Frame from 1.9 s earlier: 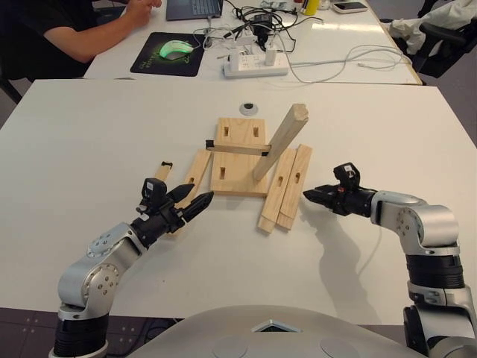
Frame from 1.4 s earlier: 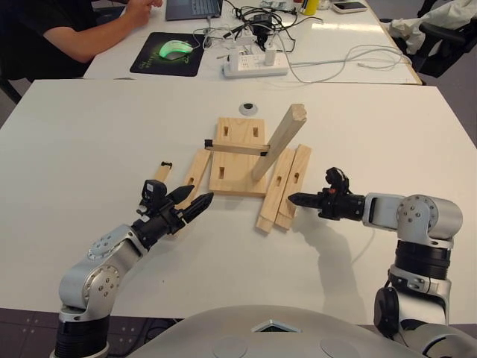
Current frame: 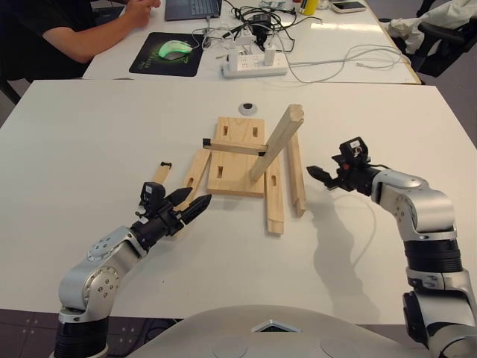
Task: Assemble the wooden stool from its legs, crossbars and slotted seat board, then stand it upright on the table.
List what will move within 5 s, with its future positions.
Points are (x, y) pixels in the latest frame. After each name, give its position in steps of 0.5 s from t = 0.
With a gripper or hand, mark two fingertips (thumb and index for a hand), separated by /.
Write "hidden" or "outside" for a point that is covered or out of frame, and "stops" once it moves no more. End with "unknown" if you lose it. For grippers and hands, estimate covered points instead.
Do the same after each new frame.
wooden stool leg: (296, 173) (296, 173) (296, 173) (295, 178) (298, 184) (306, 182) (307, 181) (323, 169) (314, 75) (270, 40) (203, 78)
left gripper: (192, 187)/(212, 194) (193, 188)/(212, 195) (193, 189)/(212, 196) (193, 189)/(212, 196) (193, 189)/(212, 196) (192, 190)/(211, 197) (190, 187)/(209, 194) (111, 125)/(140, 126) (132, 85)/(149, 86) (145, 45)/(154, 49) (159, 28)/(166, 28)
right gripper: (306, 168)/(332, 157) (290, 177)/(316, 176) (295, 175)/(322, 173) (291, 181)/(317, 174) (286, 193)/(312, 179) (292, 195)/(320, 179) (297, 190)/(317, 183) (316, 177)/(332, 171) (306, 66)/(321, 64) (264, 33)/(281, 32) (206, 102)/(223, 95)

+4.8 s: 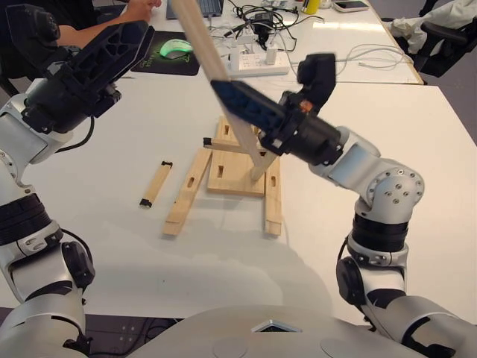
wooden stool leg: (277, 142) (277, 142) hidden (279, 143) (279, 143) (279, 143) (281, 139) (285, 130) (288, 126) (292, 126) (297, 125)
wooden crossbar with black ends: (235, 147) (235, 147) (235, 147) (236, 148) (236, 148) (236, 148) (238, 144) (243, 139) (247, 137) (251, 139) (256, 142)
wooden stool leg: (213, 71) (195, 83) (192, 89) (194, 95) (187, 99) (182, 112) (176, 126) (167, 119) (166, 113) (173, 114) (186, 119)
wooden stool leg: (272, 191) (272, 191) (272, 191) (272, 191) (272, 191) (272, 191) (276, 189) (285, 186) (291, 183) stops
left gripper: (146, 22)/(154, 28) (170, 37)/(176, 34) (175, 52)/(182, 48) (171, 64)/(178, 59) (165, 68)/(173, 66) (163, 81)/(172, 86) (160, 98)/(175, 110) (151, 95)/(168, 107) (148, 90)/(166, 102) (155, 92)/(175, 105) (166, 100)/(187, 111)
right gripper: (210, 82)/(230, 81) (204, 119)/(220, 108) (210, 133)/(225, 121) (221, 154)/(235, 140) (232, 189)/(245, 172) (236, 213)/(247, 194) (234, 213)/(246, 194) (233, 199)/(246, 180) (222, 186)/(236, 168) (224, 188)/(240, 170) (230, 193)/(244, 174)

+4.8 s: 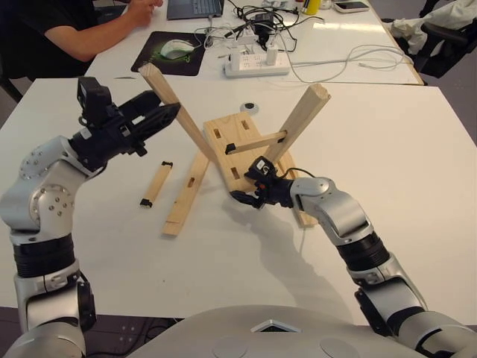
slotted wooden seat board: (242, 152) (242, 153) (243, 153) (248, 155) (252, 156) (250, 157) (252, 159) (253, 160) (253, 161) (255, 162) (257, 163)
wooden stool leg: (297, 125) (297, 125) (297, 126) (300, 133) (303, 139) (303, 140) (304, 142) (304, 144) (305, 146) (306, 148) (309, 149)
wooden crossbar with black ends: (256, 142) (256, 142) (256, 143) (257, 145) (258, 148) (257, 149) (258, 151) (258, 152) (259, 153) (260, 155) (263, 156)
wooden stool leg: (179, 113) (196, 130) (204, 141) (208, 143) (208, 145) (200, 141) (206, 144) (210, 145) (213, 146) (217, 148) (221, 149)
black smartphone: hidden hidden hidden hidden hidden hidden (153, 2) (153, 3) (153, 3) (154, 7) (154, 13)
left gripper: (160, 92)/(180, 104) (177, 111)/(197, 121) (185, 124)/(206, 135) (187, 129)/(208, 143) (183, 132)/(205, 151) (178, 119)/(198, 144) (185, 119)/(203, 146) (191, 121)/(208, 147) (197, 123)/(212, 149) (202, 125)/(217, 150) (208, 128)/(221, 152)
right gripper: (230, 193)/(244, 174) (230, 193)/(244, 174) (231, 194)/(244, 174) (231, 195)/(244, 175) (230, 198)/(244, 177) (230, 198)/(244, 179) (232, 201)/(244, 181) (231, 202)/(244, 181) (231, 203)/(244, 182) (230, 196)/(242, 178) (229, 185)/(239, 170)
hand on the left: (154, 2)/(162, 3) (154, 2)/(162, 2) (154, 3)/(163, 3) (155, 3)/(163, 4) (154, 3)/(162, 4) (148, 2)/(156, 3) (148, 3)/(155, 5) (148, 4)/(155, 6) (148, 4)/(155, 7) (150, 7)/(157, 10) (153, 10)/(160, 14)
hand on the right: outside outside outside outside outside (157, 2)/(163, 3) (157, 2)/(165, 2) (157, 3)/(165, 4) (157, 4)/(165, 5) (158, 7)/(166, 9) (158, 10)/(167, 15)

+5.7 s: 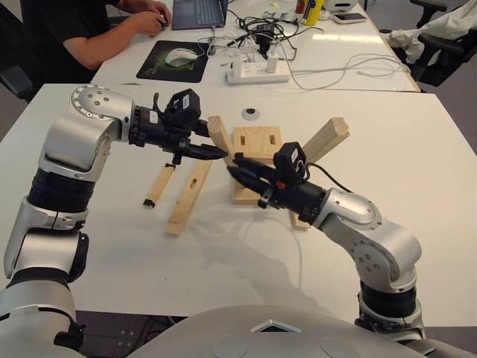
slotted wooden seat board: (259, 166) (259, 166) (260, 166) (262, 168) (264, 169) (272, 173) (281, 178) (290, 183) (296, 176) (302, 166) (295, 159)
wooden stool leg: (313, 151) (313, 152) (314, 153) (318, 155) (322, 156) (333, 165) (345, 175) (358, 184) (353, 174) (345, 158) (334, 148)
wooden crossbar with black ends: (267, 159) (267, 159) (268, 160) (271, 162) (276, 164) (284, 170) (294, 177) (303, 184) (300, 178) (295, 169) (286, 161)
wooden stool leg: (227, 151) (227, 151) (227, 152) (230, 154) (234, 156) (241, 160) (249, 164) (256, 169) (255, 170) (252, 169) (245, 162)
wooden stool leg: (295, 186) (295, 186) (296, 186) (298, 187) (301, 188) (308, 189) (317, 190) (326, 191) stops
black smartphone: (154, 21) (146, 26) (143, 27) (144, 28) (145, 30) (143, 27) (139, 23) (136, 19) stops
left gripper: (215, 131)/(228, 154) (215, 131)/(228, 154) (216, 132)/(228, 155) (219, 133)/(231, 157) (225, 135)/(236, 158) (233, 139)/(243, 163) (241, 143)/(251, 168) (249, 148)/(259, 174) (245, 149)/(254, 175) (238, 150)/(246, 174) (231, 143)/(240, 167)
right gripper: (227, 168)/(234, 158) (241, 139)/(247, 138) (243, 144)/(248, 143) (246, 148)/(251, 147) (247, 148)/(252, 147) (284, 128)/(291, 128) (330, 102)/(338, 104) (375, 76)/(386, 79) (371, 49)/(383, 52) (354, 22)/(367, 23) (339, 13)/(353, 13)
hand on the left: (157, 15)/(165, 19) (137, 6)/(143, 9) (116, 2)/(116, 0) (110, 5)/(107, 1) (110, 7)/(105, 1) (108, 6)/(104, 1) (105, 5)/(102, 1) stops
hand on the right: (160, 15)/(168, 22) (157, 13)/(163, 18) (157, 14)/(162, 17) (157, 15)/(163, 19) (158, 17)/(165, 21) (156, 15)/(163, 19) (152, 12)/(159, 16) stops

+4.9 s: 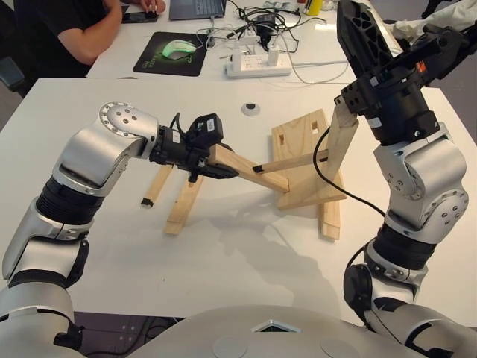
slotted wooden seat board: (306, 159) (248, 161) (246, 162) (249, 163) stops
wooden stool leg: (338, 145) (319, 160) (315, 156) (312, 152) (310, 149) (307, 147) (306, 145) (308, 143) (308, 141) (306, 142) (307, 137)
wooden crossbar with black ends: (291, 162) (269, 157) (266, 157) (265, 159) (263, 159) (259, 158) (259, 157) (262, 155) (263, 154) (262, 155) (264, 151)
wooden stool leg: (249, 169) (230, 137) (227, 142) (223, 150) (219, 155) (216, 155) (217, 154) (221, 153) (222, 152) stops
left gripper: (232, 151)/(239, 174) (230, 113)/(241, 138) (225, 119)/(237, 142) (216, 129)/(231, 151) (209, 136)/(226, 157) (204, 136)/(222, 157) (206, 135)/(223, 156) (210, 134)/(228, 155) (213, 133)/(230, 154) (212, 133)/(229, 154) (215, 131)/(232, 152)
right gripper: (340, 0)/(355, 0) (335, 63)/(344, 65) (368, 50)/(378, 50) (412, 30)/(424, 28) (411, 36)/(424, 34) (344, 80)/(357, 80) (317, 110)/(330, 109) (316, 132)/(329, 125) (316, 143)/(328, 134) (315, 140)/(328, 131) (353, 69)/(365, 69)
hand on the left: (107, 2)/(104, 0) (97, 3)/(95, 0) (98, 3)/(96, 0) (99, 2)/(97, 0) (100, 2)/(98, 0) (100, 2)/(98, 0) (101, 2)/(98, 0) (102, 2)/(100, 0) (103, 2)/(101, 0) (104, 2)/(102, 0) (100, 2)/(98, 0)

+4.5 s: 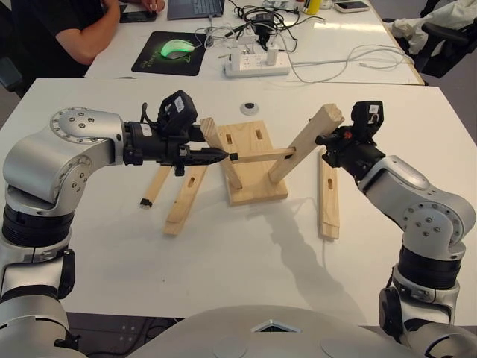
slotted wooden seat board: (251, 163) (252, 160) (249, 154) (249, 153) (251, 153) (256, 155) (257, 155) (257, 155) (255, 156) (258, 157) (261, 157)
wooden stool leg: (306, 142) (307, 137) (303, 128) (305, 126) (309, 127) (315, 131) (317, 132) (316, 132) (313, 134) (316, 135) (318, 136)
wooden crossbar with black ends: (262, 155) (264, 151) (262, 143) (265, 141) (268, 142) (273, 145) (274, 146) (273, 146) (269, 147) (272, 148) (274, 150)
wooden stool leg: (221, 153) (224, 150) (224, 144) (227, 142) (229, 142) (234, 143) (234, 144) (233, 144) (229, 145) (231, 146) (234, 147)
left gripper: (212, 133)/(229, 154) (215, 131)/(232, 152) (216, 126)/(232, 145) (220, 123)/(235, 141) (222, 123)/(238, 142) (227, 125)/(242, 143) (227, 125)/(242, 144) (226, 125)/(241, 144) (221, 126)/(237, 146) (224, 127)/(239, 148) (227, 129)/(242, 150)
right gripper: (315, 140)/(328, 131) (353, 69)/(365, 69) (259, 110)/(270, 107) (245, 109)/(252, 107) (250, 102)/(256, 101) (262, 85)/(268, 84) (279, 57)/(286, 56) (294, 84)/(302, 82) (447, 9)/(460, 8) (419, 56)/(429, 51) (391, 103)/(399, 93)

